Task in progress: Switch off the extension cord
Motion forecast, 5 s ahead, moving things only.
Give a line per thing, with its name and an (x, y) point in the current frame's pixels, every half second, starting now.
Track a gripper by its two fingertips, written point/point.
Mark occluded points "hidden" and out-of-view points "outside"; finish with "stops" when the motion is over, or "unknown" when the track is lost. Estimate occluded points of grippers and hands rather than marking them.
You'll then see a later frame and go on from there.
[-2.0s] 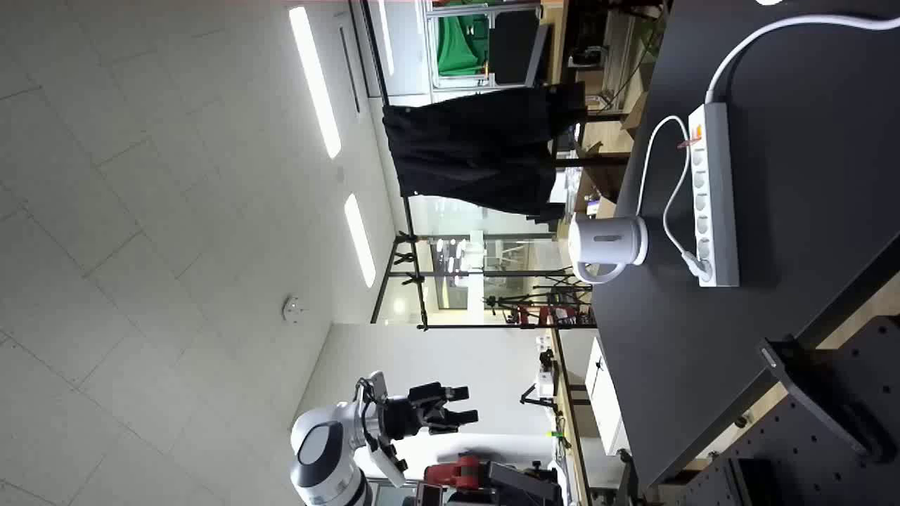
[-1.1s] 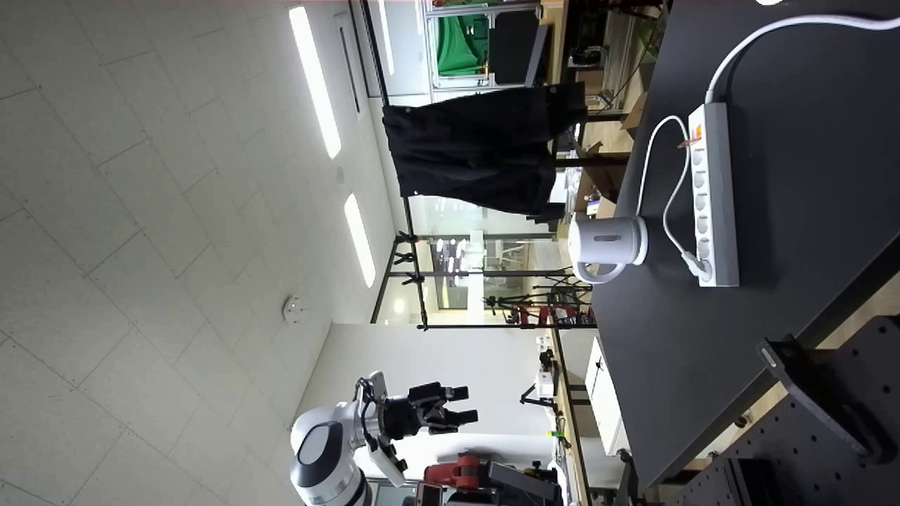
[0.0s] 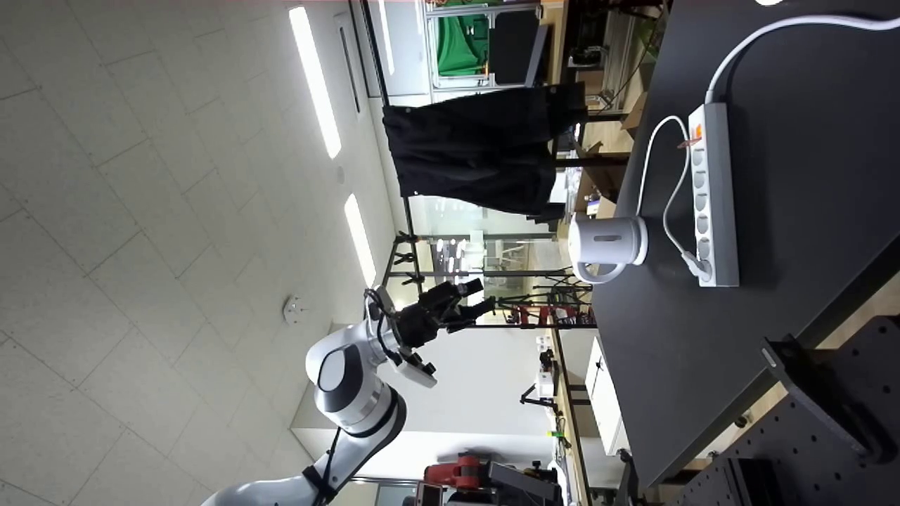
gripper: (480, 283)/(492, 303) (476, 285)/(488, 305) (475, 281)/(488, 302) (468, 229)/(482, 253) (477, 166)/(482, 189) (495, 148)/(493, 168) (493, 148)/(492, 168) (502, 138)/(500, 159) (532, 123)/(525, 145) (576, 113)/(566, 132) (603, 113)/(599, 120)

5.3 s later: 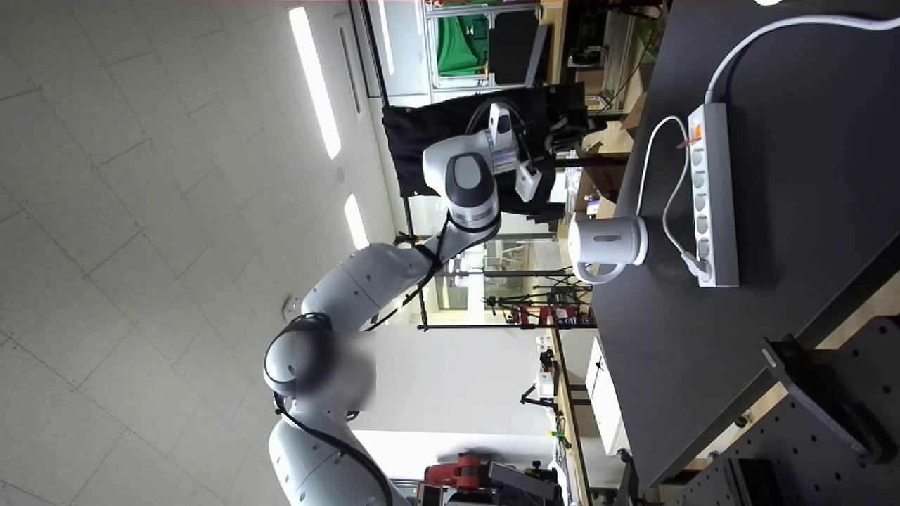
gripper: (606, 121)/(605, 121) (605, 121)/(605, 121) (628, 122)/(628, 122) (655, 121)/(655, 121) (678, 138)/(678, 138) (686, 124)/(686, 124) (692, 121)/(692, 121) (694, 120)/(694, 120) (694, 124)/(694, 125) stops

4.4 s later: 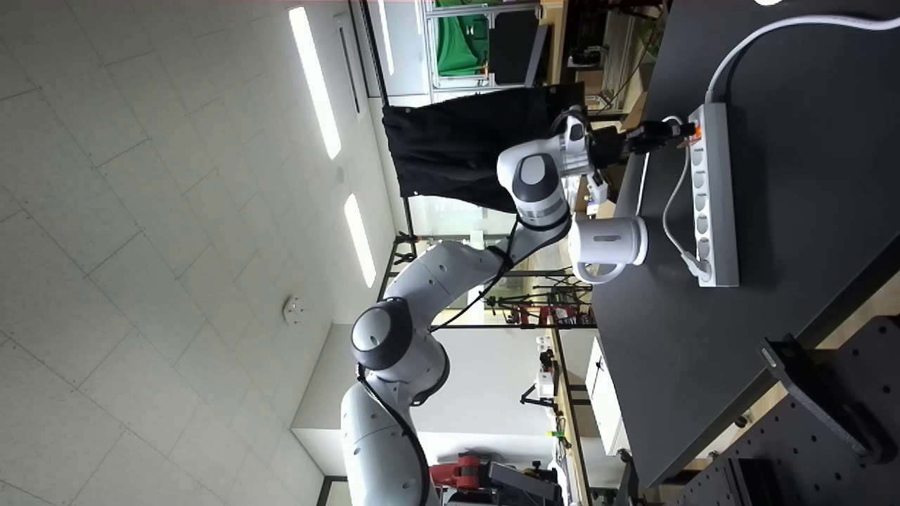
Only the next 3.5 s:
gripper: (695, 126)/(695, 126) (700, 127)/(699, 127) (700, 124)/(700, 124) (701, 116)/(701, 116) (702, 115)/(702, 115) (649, 99)/(649, 99) (616, 93)/(606, 104) (621, 94)/(604, 115)

